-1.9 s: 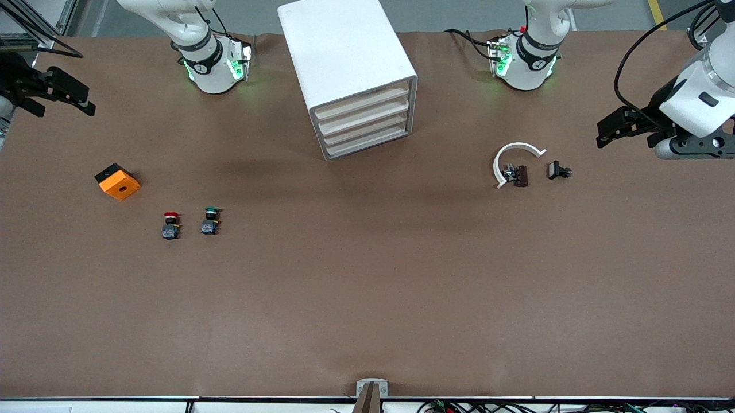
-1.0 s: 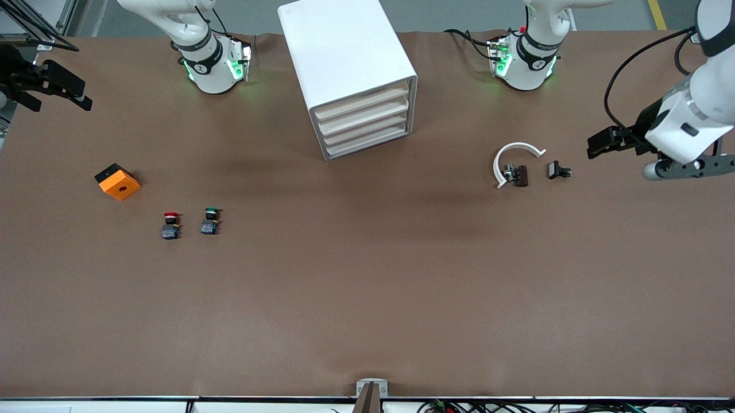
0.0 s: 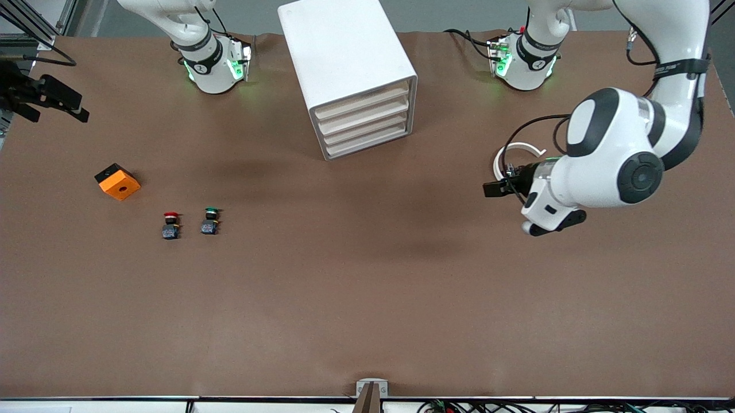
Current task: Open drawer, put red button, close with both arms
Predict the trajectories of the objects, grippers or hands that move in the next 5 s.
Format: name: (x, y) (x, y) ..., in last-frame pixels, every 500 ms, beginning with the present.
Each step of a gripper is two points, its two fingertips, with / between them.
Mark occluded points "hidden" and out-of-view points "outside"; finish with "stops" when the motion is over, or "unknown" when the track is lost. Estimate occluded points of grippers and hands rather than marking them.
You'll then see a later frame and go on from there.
red push button: (171, 226) (171, 226) (171, 226) (171, 226) (171, 226) (171, 226) (171, 226) (171, 226) (171, 221) (171, 212) (195, 193)
robot's left gripper: (485, 188)/(518, 178) (442, 190)/(471, 175) (416, 178)/(441, 154) (420, 166)/(441, 139) (421, 171)/(436, 143) (409, 160)/(421, 132) (404, 146)/(412, 121) (401, 139)/(406, 116) (401, 134)/(403, 114) (397, 124)/(399, 110) (394, 116)/(396, 103)
robot's right gripper: (41, 119)/(87, 119) (55, 161)/(97, 159) (81, 192)/(119, 189) (105, 209)/(140, 207) (125, 228)/(157, 226) (143, 233)/(174, 230) (151, 236)/(181, 232) (155, 234)/(182, 231) (164, 233)/(176, 232) (165, 217)/(178, 218) (189, 198)/(202, 202)

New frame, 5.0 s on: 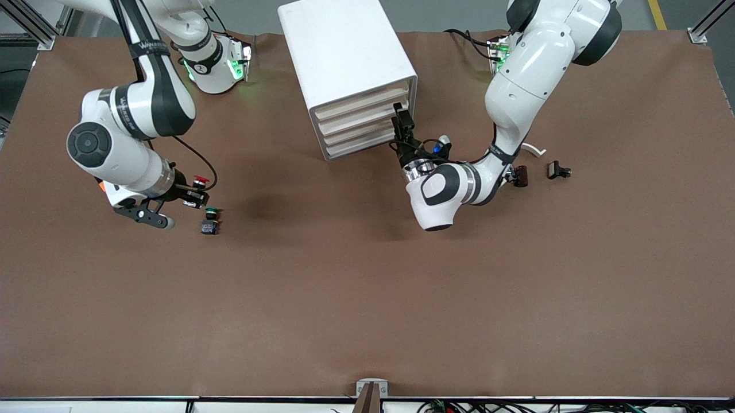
red push button: (196, 192) (213, 180) (234, 178) (254, 174) (272, 170) (291, 165) (324, 159) (352, 153) (368, 143) (383, 135) (389, 138)
white cabinet drawer: (361, 102) (361, 102) (361, 103) (363, 109) (367, 120) (371, 132) stops
robot's left gripper: (394, 116)/(395, 103) (392, 107)/(392, 103) (393, 108)/(393, 105) (400, 123)/(400, 119) (414, 144)/(414, 140) (416, 148)/(416, 144) (422, 156)/(422, 152) (423, 162)/(424, 150) (436, 178)/(442, 157) (441, 195)/(454, 170) (436, 223)/(451, 195)
robot's right gripper: (189, 197)/(203, 201) (206, 185)/(219, 193) (225, 180)/(236, 190) (244, 175)/(253, 187) (261, 168)/(269, 181) (281, 165)/(288, 178) (311, 160)/(318, 173) (340, 154)/(345, 167) (357, 141)/(361, 154) (373, 133)/(377, 146) (385, 139)/(388, 151)

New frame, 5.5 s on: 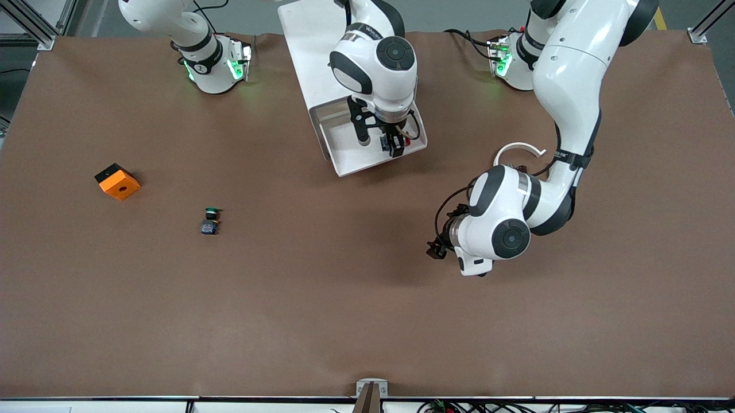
white cabinet drawer: (372, 134) (372, 134) (372, 134) (372, 134) (372, 134) (371, 133) (368, 124) (364, 112) (363, 109) (362, 105) (361, 102)
robot's left gripper: (430, 244)/(448, 217) (430, 255)/(449, 230) (420, 245)/(446, 226) (400, 225)/(430, 211) (378, 204)/(408, 193) (356, 180)/(387, 174) (353, 165)/(383, 159) (349, 151)/(378, 144) (344, 143)/(373, 135) (342, 135)/(370, 126) (342, 135)/(371, 126)
robot's right gripper: (385, 133)/(392, 153) (375, 125)/(391, 153) (338, 132)/(368, 151) (273, 141)/(311, 152) (192, 156)/(235, 161) (124, 173)/(168, 173) (67, 157)/(111, 159) (34, 160)/(79, 162) (24, 159)/(70, 162) (27, 152)/(73, 153) (28, 150)/(77, 150)

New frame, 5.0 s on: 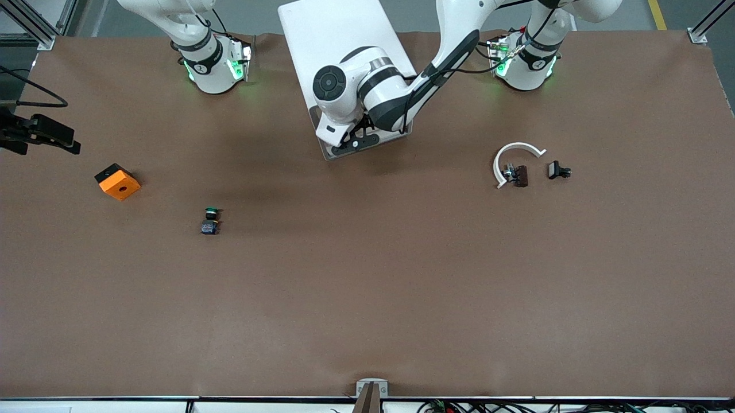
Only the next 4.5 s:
robot's left gripper: (342, 135)/(371, 126) (351, 160)/(380, 150) (378, 193)/(409, 185) (448, 218)/(482, 215) (531, 228)/(567, 228) (562, 208)/(601, 207) (570, 192)/(612, 191) (574, 176)/(617, 175) (590, 165)/(634, 162) (604, 147)/(650, 144)
robot's right gripper: (28, 150)/(77, 150) (21, 144)/(70, 142) (16, 133)/(65, 131) (12, 131)/(61, 129) (11, 131)/(60, 129) (10, 130)/(59, 128) (12, 127)/(61, 127) stops

